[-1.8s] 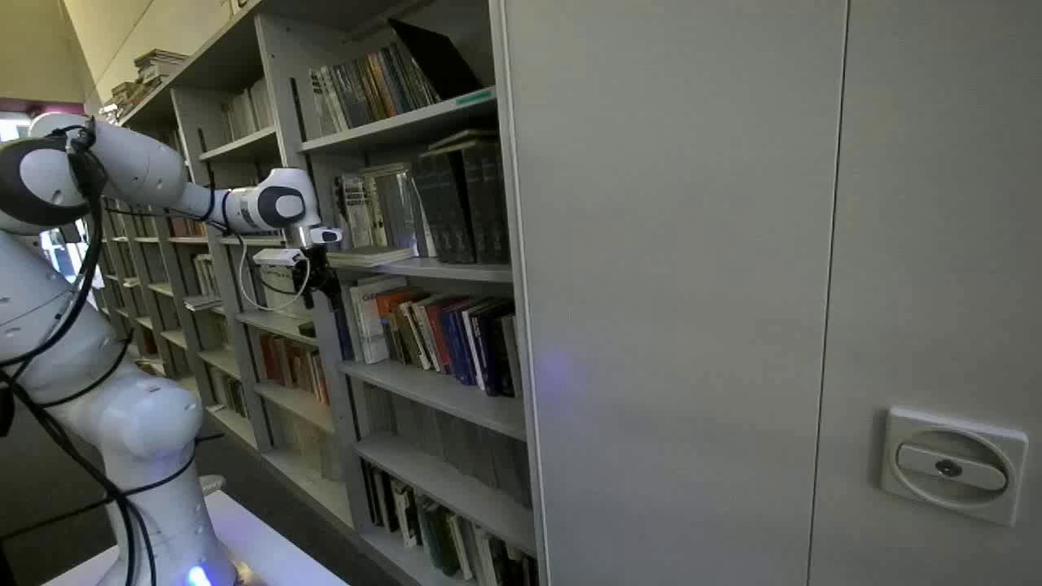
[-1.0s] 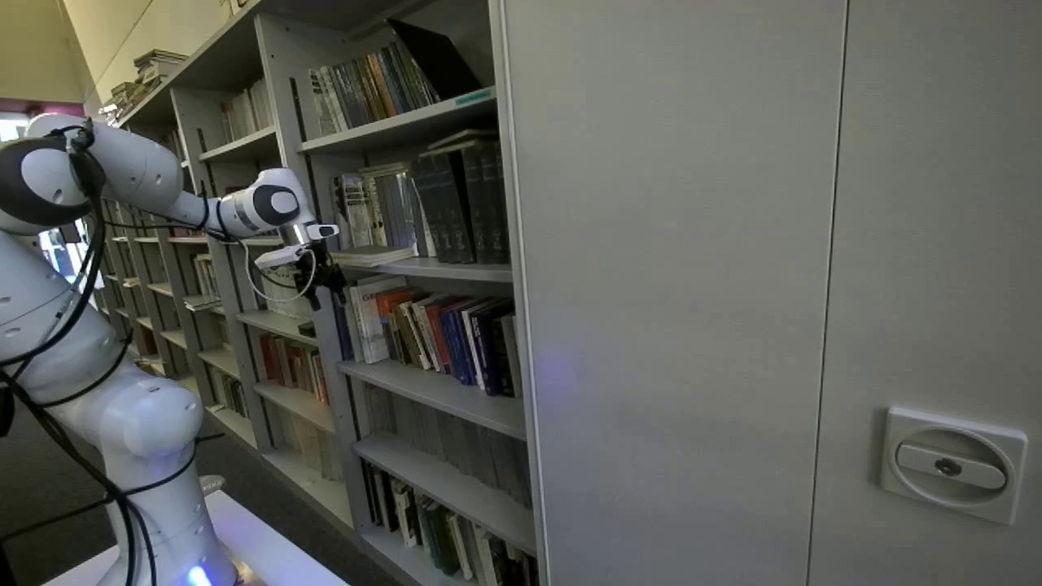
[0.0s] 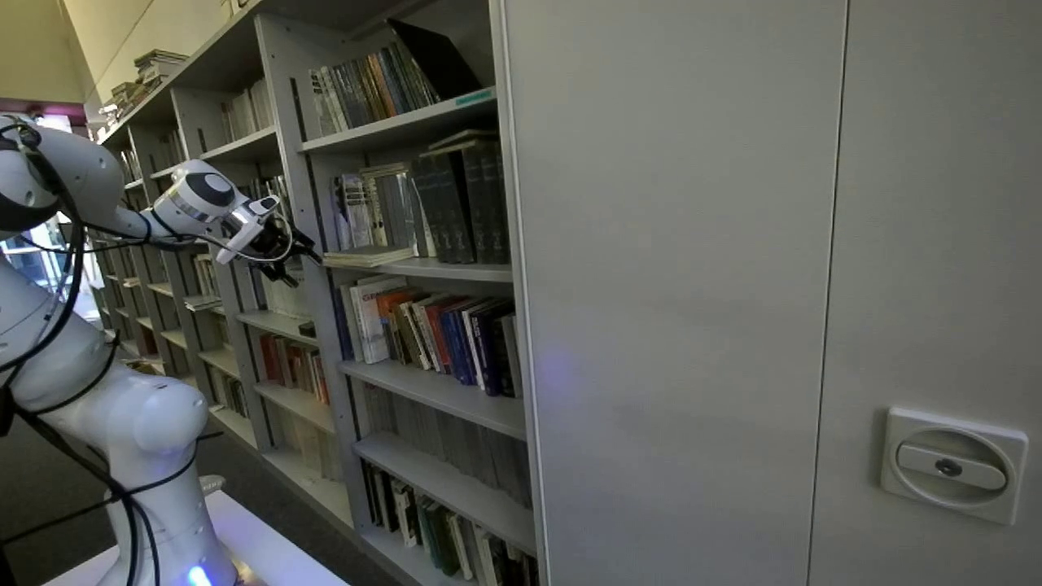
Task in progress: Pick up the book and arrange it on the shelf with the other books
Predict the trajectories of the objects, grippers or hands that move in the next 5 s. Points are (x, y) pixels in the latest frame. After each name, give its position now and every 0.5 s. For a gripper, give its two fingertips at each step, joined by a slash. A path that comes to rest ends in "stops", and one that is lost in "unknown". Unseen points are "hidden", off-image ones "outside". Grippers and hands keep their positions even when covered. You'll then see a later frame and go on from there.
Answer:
gripper: (322, 264)/(300, 284) (322, 264)/(300, 284) (315, 241)/(296, 265) (319, 212)/(308, 242) (322, 210)/(312, 240) (321, 219)/(311, 248) (327, 226)/(318, 254) (334, 220)/(329, 249) (334, 227)/(331, 255) stops

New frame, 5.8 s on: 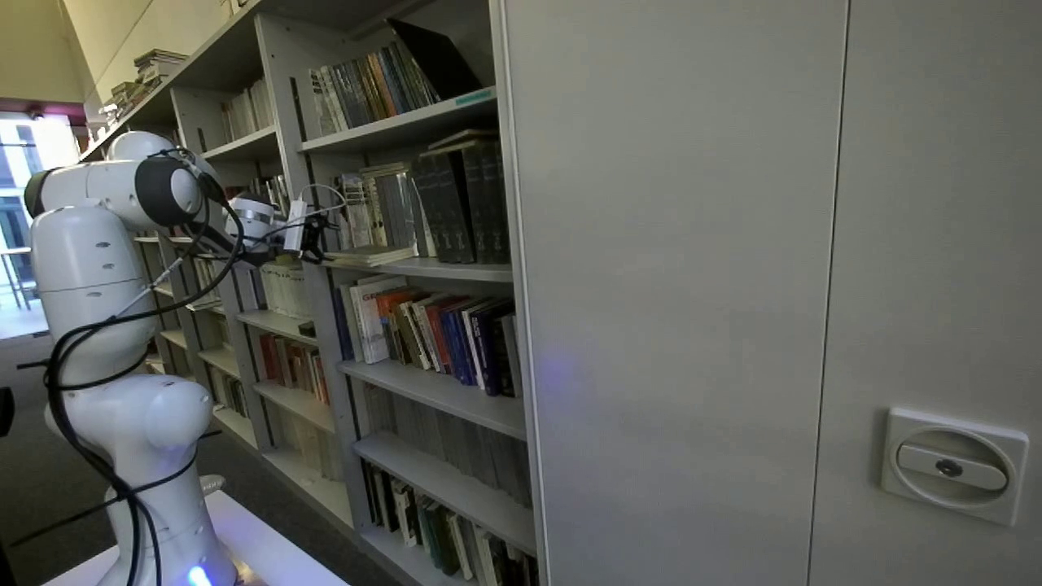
gripper: (339, 229)/(336, 256) (341, 232)/(337, 259) (344, 229)/(340, 256) (345, 228)/(341, 255) (347, 233)/(345, 254) (351, 241)/(350, 247) (352, 241)/(352, 241) (351, 233)/(349, 247) (346, 221)/(343, 248) (337, 213)/(335, 240) (338, 216)/(335, 243)

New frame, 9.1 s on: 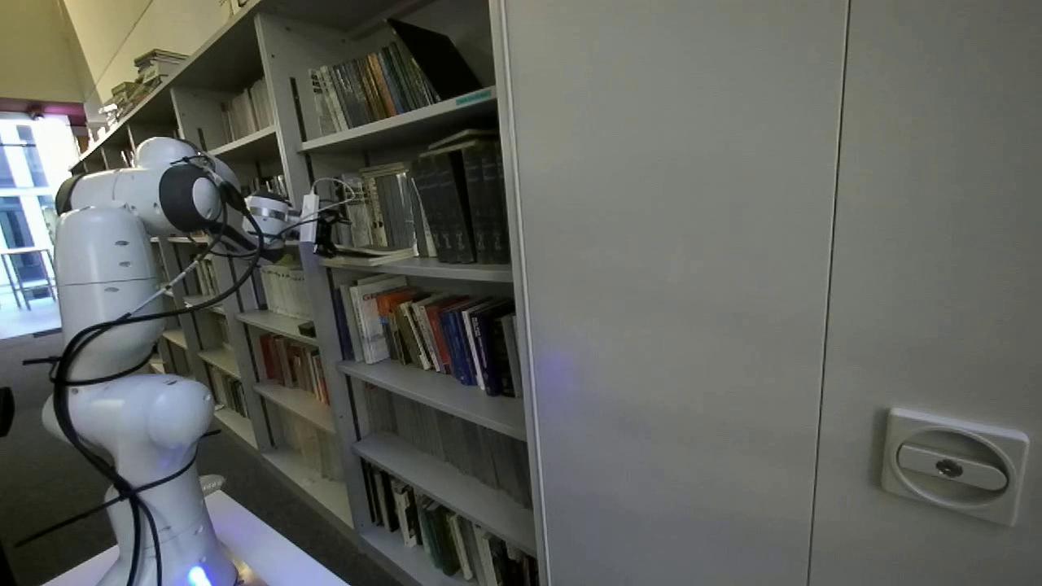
thin paperback book: (371, 247) (371, 247) (371, 247) (371, 247) (371, 247) (371, 245) (371, 240) (369, 235) (355, 210) (342, 193) (339, 171)
gripper: (351, 223)/(349, 249) (352, 221)/(351, 248) (357, 225)/(354, 251) (360, 225)/(357, 251) (360, 224)/(358, 250) (362, 222)/(360, 245) (364, 230)/(363, 238) (363, 230)/(363, 234) (343, 204)/(344, 207) (330, 188)/(331, 191) (322, 169)/(324, 173)

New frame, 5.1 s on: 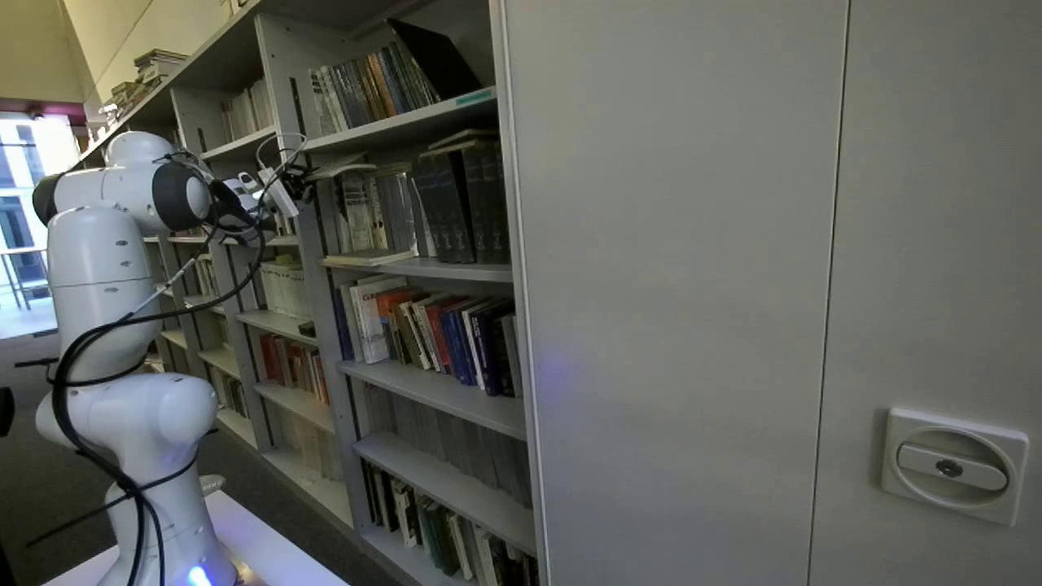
thin paperback book: (339, 168) (349, 165) (357, 161) (361, 158) (363, 159) (367, 163) (374, 164) stops
gripper: (322, 168)/(324, 172) (334, 166)/(336, 169) (346, 156)/(348, 160) (346, 153)/(348, 157) (348, 156)/(350, 159) (358, 158)/(359, 162) (373, 161)/(374, 165) (376, 157)/(377, 161) (373, 150)/(378, 161) stops

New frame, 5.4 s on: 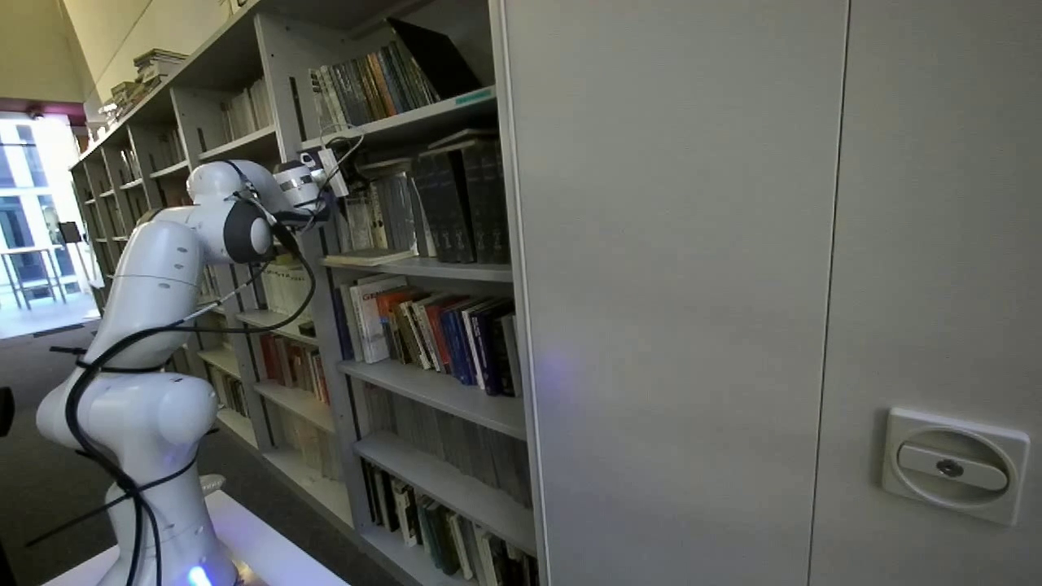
gripper: (368, 149)/(377, 174) (368, 154)/(373, 166) (362, 159)/(365, 168) (351, 158)/(355, 167) (351, 164)/(352, 167) (350, 165)/(352, 168) (351, 164)/(352, 167) (353, 160)/(355, 164) (360, 165)/(361, 168) (366, 163)/(368, 166) (368, 159)/(372, 169)

